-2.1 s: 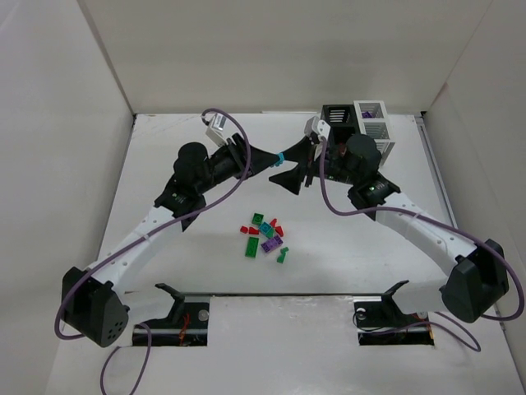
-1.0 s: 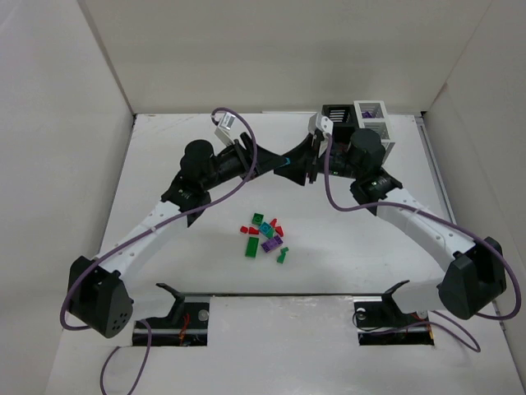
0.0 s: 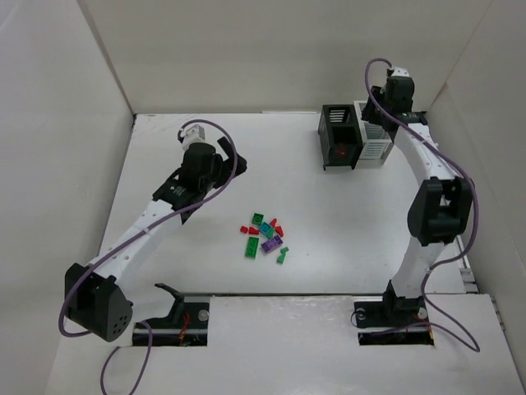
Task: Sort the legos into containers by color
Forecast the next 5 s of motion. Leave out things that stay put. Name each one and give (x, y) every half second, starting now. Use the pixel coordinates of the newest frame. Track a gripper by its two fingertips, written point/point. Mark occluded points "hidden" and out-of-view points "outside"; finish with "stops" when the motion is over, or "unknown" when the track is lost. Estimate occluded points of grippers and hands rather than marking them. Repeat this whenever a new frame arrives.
small red square lego: (244, 230) (244, 230) (244, 230) (244, 230) hidden hidden hidden hidden hidden (348, 139) hidden
robot's left gripper: (219, 175)/(244, 160) (219, 186)/(244, 172) (221, 198)/(245, 183) (187, 220)/(206, 197) (183, 232)/(201, 209) (182, 231)/(200, 208) (182, 231)/(200, 208) (185, 228)/(204, 206) (213, 215)/(237, 200) (230, 209)/(255, 201) (246, 218)/(262, 217)
robot's right gripper: (363, 113)/(373, 115) (375, 130)/(384, 132) (372, 123)/(390, 127) (272, 191)/(279, 183) (243, 233)/(248, 221) (240, 231)/(244, 221) (242, 229)/(244, 226) (240, 208)/(242, 205) (333, 116)/(337, 115) (342, 126)/(355, 127) (343, 132)/(359, 133)

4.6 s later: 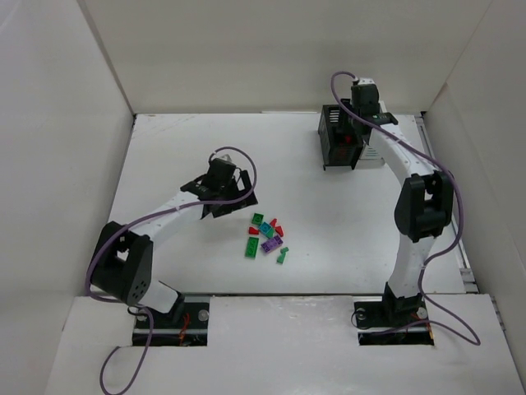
red sloped lego: (253, 230) (253, 230) (254, 232) hidden (254, 233) hidden hidden hidden (348, 142) hidden (348, 142)
robot's left gripper: (231, 210)/(256, 202) (246, 220)/(260, 219) (249, 230)/(263, 231) (250, 232)/(261, 232) (252, 231)/(258, 232) (266, 186)/(272, 187) (326, 118)/(332, 119) (342, 115)/(347, 115) (336, 116)/(353, 117) (270, 137)/(297, 135) (206, 212)/(233, 199)
robot's right gripper: (342, 127)/(356, 127) (343, 134)/(359, 135) (337, 140)/(353, 141) (335, 141)/(352, 142) (336, 143)/(352, 144) (347, 141)/(363, 144) (388, 141)/(402, 154) (389, 141)/(402, 154) (386, 141)/(399, 155) (345, 153)/(363, 159) (281, 217)/(296, 211)

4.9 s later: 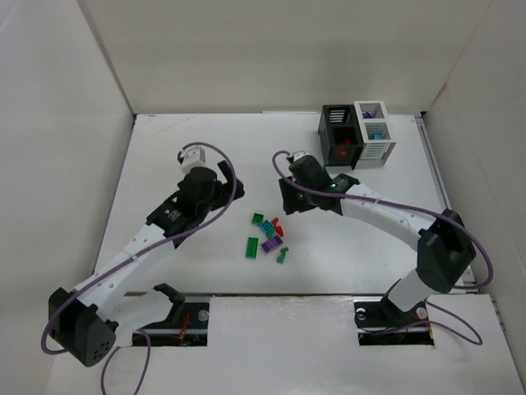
red sloped lego: (279, 231) (279, 231) (279, 231) hidden hidden hidden hidden hidden (346, 144) hidden hidden
robot's left gripper: (214, 194)/(241, 183) (199, 217)/(225, 203) (198, 220)/(224, 206) (197, 220)/(224, 206) (197, 220)/(224, 206) (197, 220)/(224, 206) (212, 214)/(239, 202) (227, 204)/(254, 195) (249, 202)/(274, 203) (270, 203)/(288, 212) (270, 209)/(283, 217)
robot's right gripper: (285, 207)/(301, 203) (279, 229)/(292, 223) (277, 229)/(289, 223) (274, 232)/(285, 226) (273, 234)/(281, 231) (278, 229)/(282, 227) (321, 141)/(325, 141) (346, 126)/(352, 127) (343, 131)/(359, 135) (343, 150)/(359, 154) (343, 158)/(359, 162)

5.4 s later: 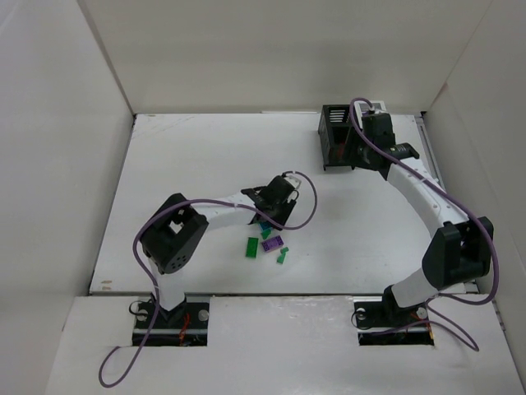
narrow red lego: hidden hidden hidden (348, 114) (346, 134) (346, 143) stops
robot's left gripper: (269, 216)/(279, 223) (274, 220)/(278, 223) (294, 186)/(299, 187) (338, 117)/(343, 118) (345, 123)/(354, 124) (330, 129)/(355, 133) (235, 146)/(263, 137) (204, 232)/(227, 215) (202, 239)/(224, 221) stops
robot's right gripper: (343, 157)/(360, 161) (343, 156)/(360, 160) (361, 151)/(377, 159) (379, 151)/(393, 162) (379, 151)/(394, 163) (375, 152)/(391, 163) (328, 162)/(346, 167) (260, 214)/(278, 210) (245, 218)/(263, 214) (249, 219)/(265, 217) (252, 218)/(261, 217)

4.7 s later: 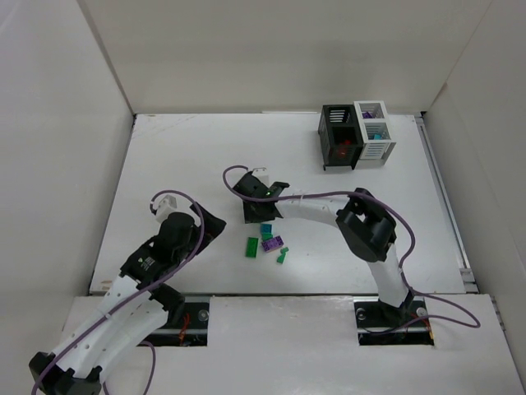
robot's left gripper: (202, 240)/(223, 222) (203, 240)/(224, 222) (214, 235)/(238, 220) (221, 238)/(247, 227) (224, 239)/(249, 230) (233, 250)/(259, 246) (231, 246)/(255, 239) (209, 249)/(230, 232) (198, 255)/(214, 233) stops
robot's right gripper: (251, 218)/(262, 217) (252, 216)/(261, 215) (284, 147)/(294, 148) (333, 98)/(342, 101) (332, 104)/(349, 109) (339, 110)/(358, 115) (311, 168)/(330, 170) (249, 245)/(266, 239) (235, 258)/(253, 253) (245, 254)/(263, 251) (251, 255)/(268, 253)

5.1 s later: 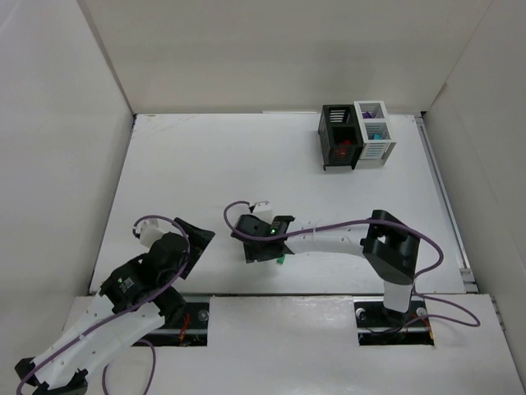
robot's left gripper: (197, 255)/(212, 233) (196, 255)/(212, 233) (196, 255)/(212, 233) (196, 255)/(212, 233) (196, 255)/(212, 233) (200, 243)/(219, 221) (190, 210)/(208, 187) (198, 198)/(218, 177) (196, 198)/(216, 177) (199, 222)/(218, 202) (197, 231)/(216, 212)
robot's right gripper: (252, 257)/(269, 254) (254, 263)/(270, 258) (259, 265)/(277, 259) (258, 264)/(276, 257) (264, 262)/(272, 259) (282, 180)/(291, 179) (331, 95)/(340, 96) (336, 103)/(349, 106) (326, 120)/(343, 121) (282, 228)/(300, 224) (277, 266)/(294, 263)

